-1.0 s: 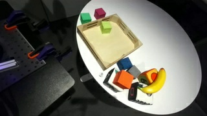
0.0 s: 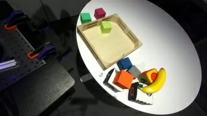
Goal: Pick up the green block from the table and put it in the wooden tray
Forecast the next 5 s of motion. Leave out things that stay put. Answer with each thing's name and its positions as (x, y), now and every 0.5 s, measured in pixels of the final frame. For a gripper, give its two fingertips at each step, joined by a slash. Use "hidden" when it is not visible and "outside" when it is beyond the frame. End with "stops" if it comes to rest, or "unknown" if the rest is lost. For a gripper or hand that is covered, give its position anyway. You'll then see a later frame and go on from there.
black robot gripper: outside outside outside outside outside outside (88, 7)/(81, 1) (87, 12)/(81, 6) (86, 13)/(81, 8) (87, 16)/(82, 11) (87, 18)/(82, 13)

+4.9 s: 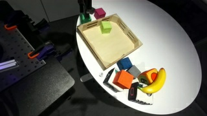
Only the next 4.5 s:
green block: (86, 18) (86, 19) (86, 19) (87, 16) (87, 11) (85, 11) (86, 16) (88, 25) (93, 34) (96, 38)
black robot gripper: (87, 18)/(82, 12) (86, 18)/(83, 14) (86, 17)/(84, 13) (87, 12)/(85, 9) (86, 7)/(85, 4) (83, 7)/(83, 3) (84, 13)/(84, 9) (87, 18)/(86, 13) (86, 17)/(85, 11) (79, 11)/(79, 5)

